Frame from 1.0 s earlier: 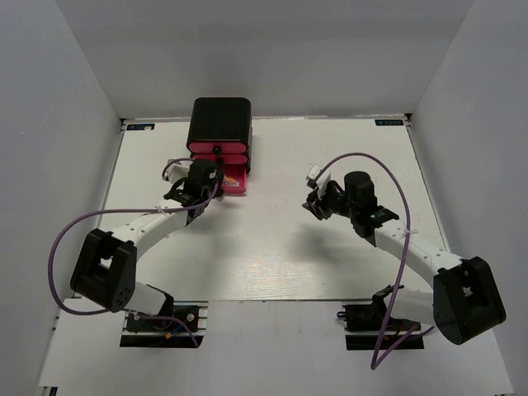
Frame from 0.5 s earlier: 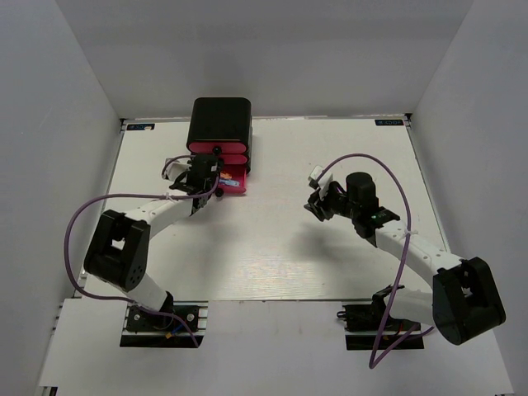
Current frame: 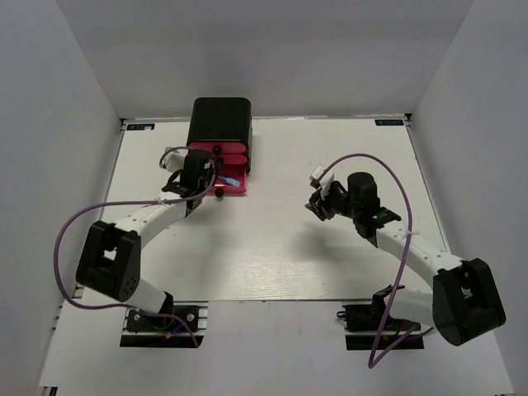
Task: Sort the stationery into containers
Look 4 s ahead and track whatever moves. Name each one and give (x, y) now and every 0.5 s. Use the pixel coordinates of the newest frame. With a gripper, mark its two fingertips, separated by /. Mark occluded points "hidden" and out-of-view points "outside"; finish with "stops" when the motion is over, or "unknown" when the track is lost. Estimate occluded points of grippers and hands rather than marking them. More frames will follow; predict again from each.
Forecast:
pink bottom drawer: (221, 175) (221, 175) (221, 175) (221, 172) (221, 165) (221, 157) stops
robot's left gripper: (217, 165)/(217, 165) (215, 211)/(217, 208) (217, 209)/(225, 201) (219, 200)/(222, 197) (222, 190)/(225, 186) (227, 180)/(228, 177) (229, 182)/(230, 179) (224, 204)/(236, 191) (200, 198)/(219, 191)
robot's right gripper: (306, 205)/(312, 195) (306, 207)/(313, 198) (307, 207)/(313, 198) (308, 208)/(314, 198) (308, 208)/(314, 199) (308, 208)/(314, 199) (309, 209)/(315, 200) (305, 215)/(319, 194) (304, 206)/(323, 190)

